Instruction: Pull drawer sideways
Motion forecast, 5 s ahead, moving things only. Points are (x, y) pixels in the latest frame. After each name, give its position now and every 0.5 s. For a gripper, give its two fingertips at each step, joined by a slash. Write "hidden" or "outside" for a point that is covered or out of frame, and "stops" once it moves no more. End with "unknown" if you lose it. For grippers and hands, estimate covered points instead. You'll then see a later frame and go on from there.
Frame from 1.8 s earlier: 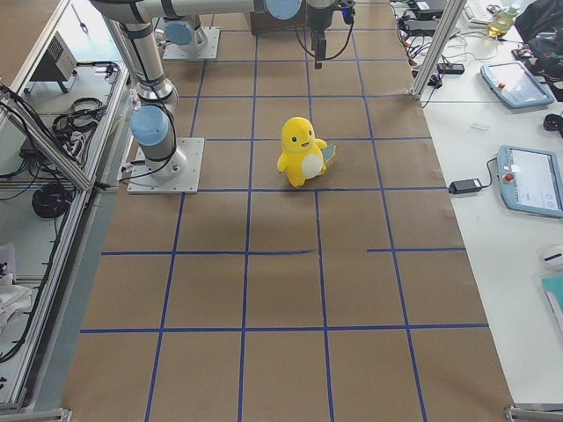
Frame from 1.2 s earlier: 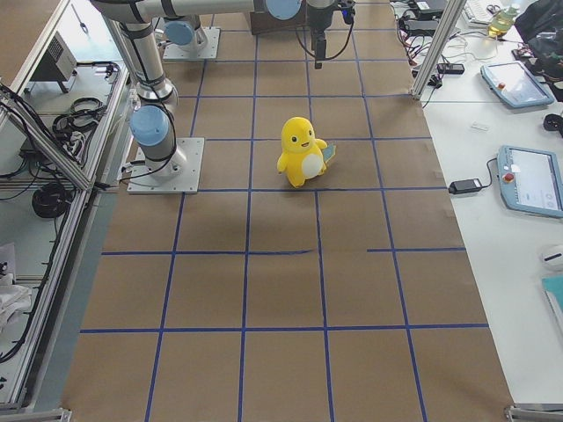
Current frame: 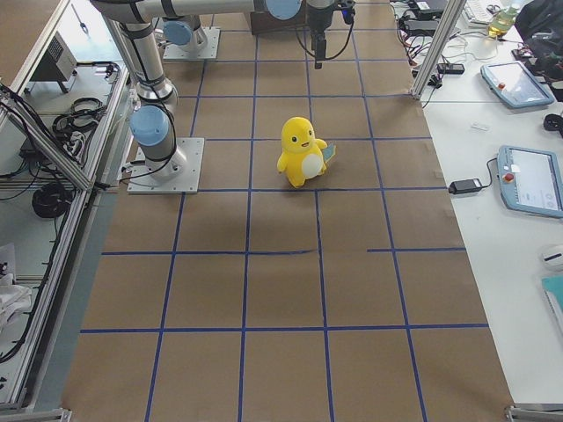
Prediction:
robot's left gripper: outside outside/(290, 4) outside/(288, 11) outside/(291, 11) outside/(291, 9) outside/(288, 11) outside/(287, 9) outside/(288, 5) stops

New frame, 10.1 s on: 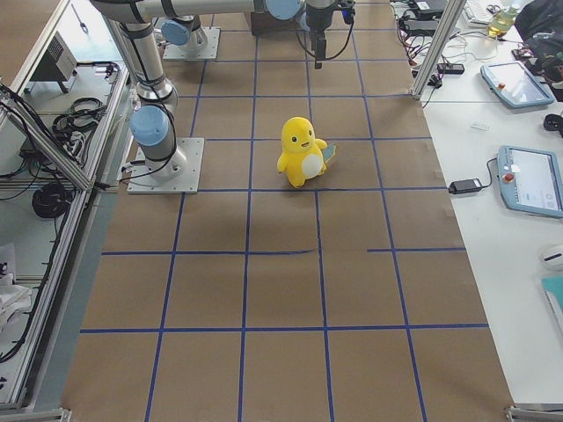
robot's left gripper: outside/(291, 0) outside/(292, 2) outside/(292, 4) (294, 2)/(293, 7) (296, 2)/(294, 8) (295, 4)/(294, 9) (295, 5)/(294, 10) (296, 6)/(295, 11) (298, 7)/(296, 12) stops

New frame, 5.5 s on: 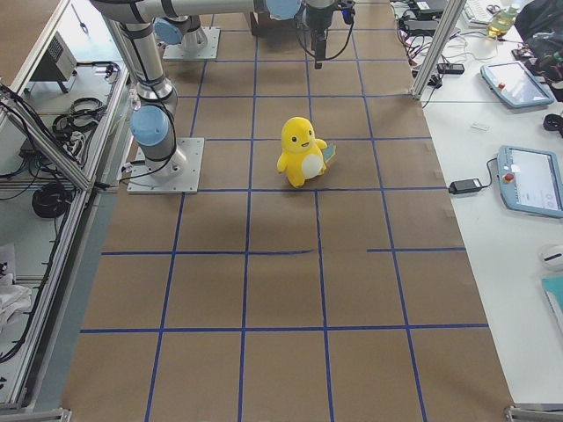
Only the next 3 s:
robot's left gripper: outside/(297, 17) outside/(303, 15) outside outside outside stops

